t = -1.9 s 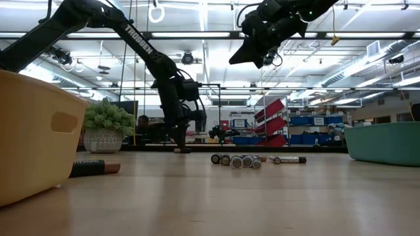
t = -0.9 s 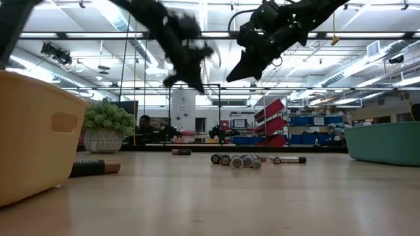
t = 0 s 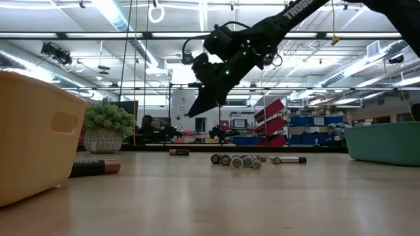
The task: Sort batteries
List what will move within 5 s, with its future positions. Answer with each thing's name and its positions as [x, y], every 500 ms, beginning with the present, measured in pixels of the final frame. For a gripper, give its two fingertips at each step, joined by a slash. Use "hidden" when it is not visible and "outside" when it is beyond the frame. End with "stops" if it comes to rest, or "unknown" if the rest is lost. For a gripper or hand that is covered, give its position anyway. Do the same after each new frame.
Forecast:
black and copper AA battery: [179, 152] [179, 152] [179, 152] [179, 152] [179, 152] [179, 152] [183, 152] [181, 152] [179, 153] [178, 148] [167, 91]
robot's left gripper: outside outside outside outside [113, 9]/[113, 9] stops
robot's right gripper: [189, 114]/[189, 114] [190, 116]/[190, 116] [183, 141]/[185, 139] [183, 145]/[186, 143] [180, 142]/[183, 141] [179, 144]/[183, 143] [183, 152]/[186, 151] [184, 153]/[185, 153] [183, 156]/[183, 156] [184, 145]/[184, 145] [173, 89]/[173, 90]

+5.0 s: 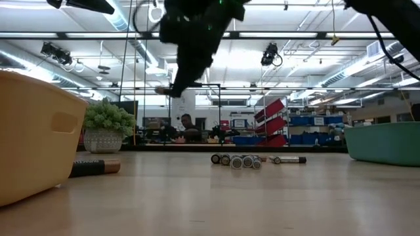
black and copper AA battery: [167, 91] hidden [62, 24] [56, 14] hidden hidden hidden hidden hidden hidden hidden
yellow plastic basket: [34, 136] [34, 136] [34, 136] [34, 136] [34, 136] [34, 136] [34, 136] [34, 136] [34, 136] [27, 123] [16, 105]
robot's left gripper: [114, 13]/[114, 12] [112, 19]/[112, 19] [109, 24]/[109, 24] [110, 22]/[110, 22] [109, 22]/[109, 22] [95, 40]/[95, 40] [73, 74]/[73, 74] outside outside outside outside
robot's right gripper: [173, 89]/[173, 90] outside outside outside outside/[57, 14] [154, 70]/[155, 77] [165, 127]/[165, 128] [175, 133]/[175, 133] [170, 129]/[170, 129] [168, 128]/[168, 128] [162, 122]/[162, 122]

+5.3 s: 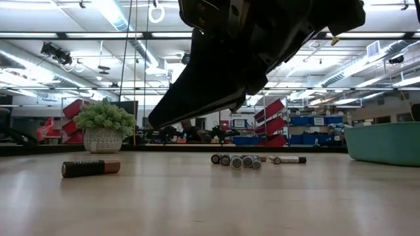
yellow plastic basket: hidden [1, 96] [1, 96] [3, 104] [11, 135] [21, 138] stops
robot's left gripper: outside outside outside outside outside outside outside [42, 33]/[42, 32] [65, 25]/[65, 25] [69, 23]/[69, 23] [69, 24]/[69, 24]
robot's right gripper: [158, 118]/[158, 118] [156, 118]/[156, 118] [155, 116]/[155, 116] [156, 117]/[156, 117] [156, 117]/[156, 117] [153, 114]/[153, 114] [130, 88]/[134, 91] [106, 109]/[114, 111] [110, 118]/[120, 119] [110, 127]/[118, 124] [103, 166]/[111, 159]

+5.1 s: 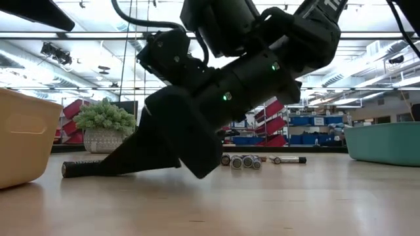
robot's left gripper: [69, 24]/[69, 24] [69, 25]/[69, 25] [70, 24]/[70, 24] [71, 17]/[71, 17] outside outside outside outside outside outside outside
robot's right gripper: [105, 168]/[113, 162] [110, 172]/[114, 168] [116, 168]/[117, 167] [168, 90]/[168, 90] outside outside outside outside outside outside outside

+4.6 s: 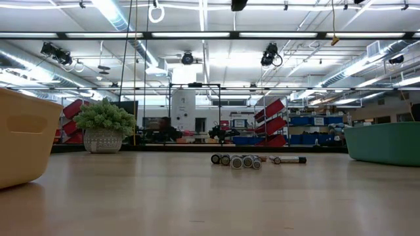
thin black and copper battery: [255, 159] [255, 159] [255, 159] [255, 159] [255, 159] [255, 159] [255, 159] [255, 159] [255, 159] [254, 159] [241, 158]
robot's left gripper: outside outside outside outside outside [72, 5]/outside [78, 5]/outside [79, 4]/outside [79, 4]/outside [81, 3]/outside [81, 1]/outside
robot's right gripper: outside outside outside outside [191, 15]/[197, 20] [217, 88]/[221, 90] [270, 131]/[267, 128] [266, 143]/[265, 142] [263, 160]/[262, 157] [262, 160]/[262, 159] [251, 137]/[252, 137]

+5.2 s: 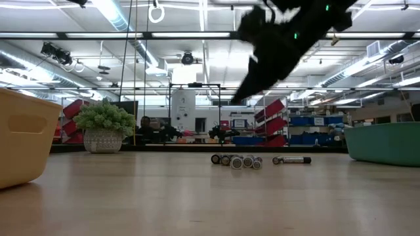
thin black and copper battery: [232, 157] [218, 156] [209, 155] [202, 155] [197, 154] [197, 154] [196, 153] [195, 154] [188, 155] [185, 155] [188, 155]
robot's left gripper: outside outside [92, 23]/[88, 17] outside outside outside outside outside outside stops
robot's right gripper: [234, 101]/[234, 101] [222, 106]/[222, 106] [218, 112]/[220, 113] [199, 109]/[199, 109] [187, 136]/[187, 136] [188, 154]/[188, 154] [192, 148]/[192, 148] [201, 152]/[201, 152] [187, 142]/[187, 142] [181, 143]/[186, 143] [184, 151]/[192, 152]

